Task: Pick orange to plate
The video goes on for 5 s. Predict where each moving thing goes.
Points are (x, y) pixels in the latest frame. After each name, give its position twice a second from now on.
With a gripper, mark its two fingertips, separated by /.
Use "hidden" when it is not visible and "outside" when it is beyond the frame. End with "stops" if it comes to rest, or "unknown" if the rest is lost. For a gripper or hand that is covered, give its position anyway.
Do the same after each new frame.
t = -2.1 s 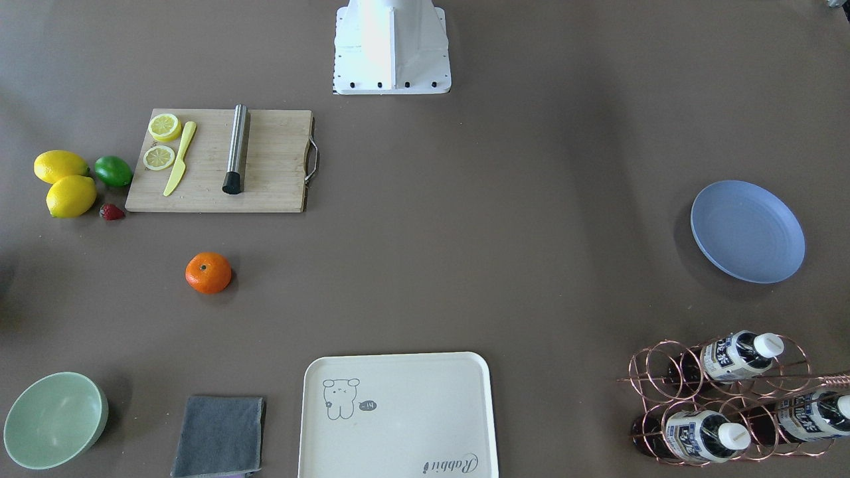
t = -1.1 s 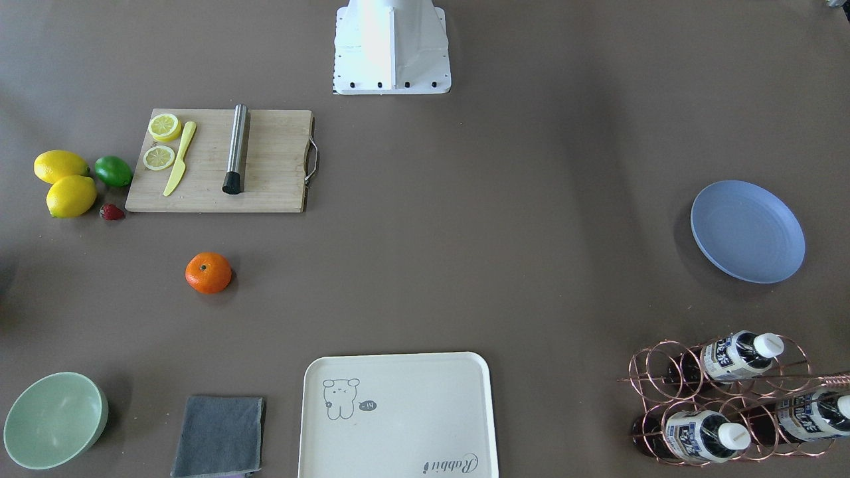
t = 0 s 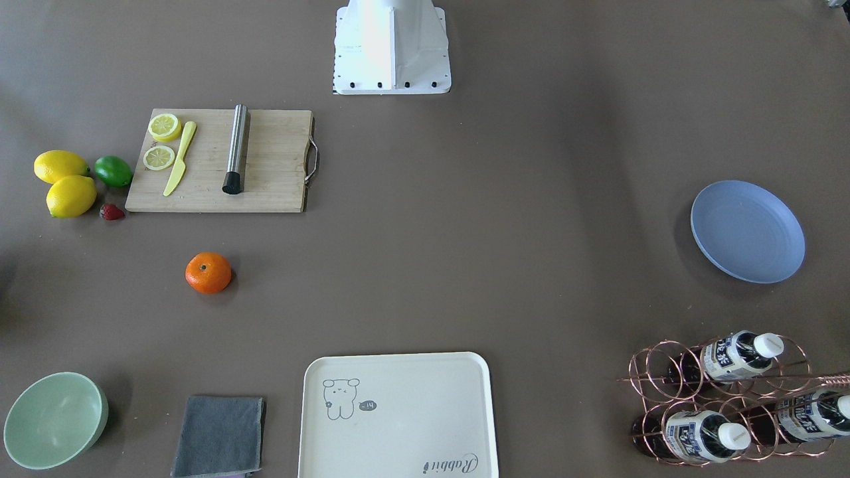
robot's left gripper: outside outside outside outside outside outside outside outside/(834, 209) (828, 225)/(789, 213) (804, 233)/(769, 221) (787, 230)/(780, 228)
robot's right gripper: outside outside outside outside outside outside outside outside (13, 239)/outside (21, 240)/outside (22, 242)/outside

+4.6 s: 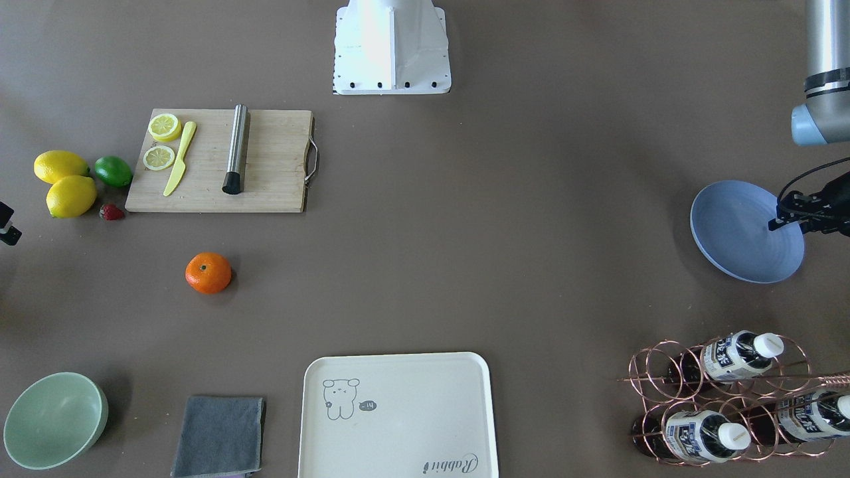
blue plate: (748, 231) (728, 222) (708, 213) (689, 204) (581, 202) (476, 200) (412, 200) (382, 207) (383, 218) (384, 230) (385, 236)
robot's left gripper: (796, 232)/(771, 223) (789, 230)/(783, 228) (787, 220)/(785, 219) (750, 206)/(748, 206) (643, 199)/(641, 199) (521, 191)/(519, 191) (452, 182)/(450, 182) (429, 203)/(427, 203) (437, 218)/(434, 218) (456, 218)/(427, 219) (463, 217)/(426, 218)
robot's right gripper: (22, 240)/outside (23, 242)/outside (24, 242)/outside (58, 247)/(2, 246) (149, 249)/(96, 247) (201, 247)/(150, 248) (214, 254)/(164, 255) (218, 255)/(169, 256) (221, 257)/(172, 257) (230, 258)/(181, 259) (233, 271)/(184, 272)

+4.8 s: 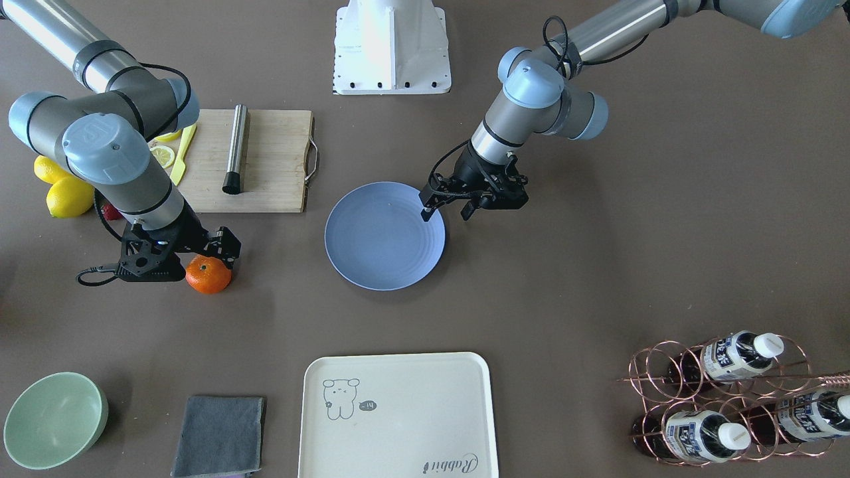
orange: (209, 272) (217, 270) (226, 267) (248, 262) (321, 241) (362, 227) (380, 228) (384, 235) stops
robot's left gripper: (462, 217)/(425, 217) (464, 219)/(427, 220) (467, 223)/(430, 224) (489, 233)/(450, 231) (594, 247)/(549, 234) (713, 232)/(666, 218) (820, 231)/(768, 216) (849, 228)/(797, 212) outside/(811, 207) outside outside
robot's right gripper: (233, 265)/(184, 266) (235, 278)/(187, 278) (242, 276)/(203, 277) (271, 269)/(231, 270) (342, 246)/(303, 246) (385, 226)/(347, 228) (406, 236)/(368, 237) (402, 243)/(365, 243) (411, 236)/(365, 235) (377, 221)/(325, 220) (251, 220)/(191, 223)

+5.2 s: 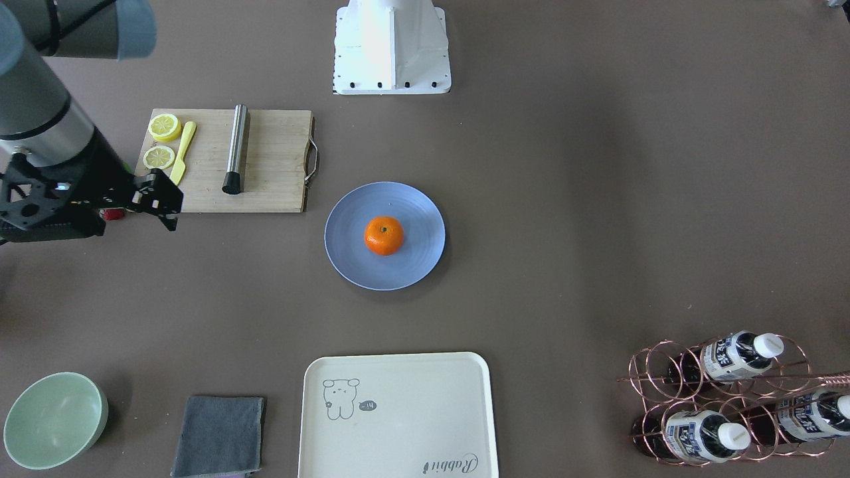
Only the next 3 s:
robot's right gripper: (181, 226)/(116, 230) (20, 220)/outside outside outside outside stops

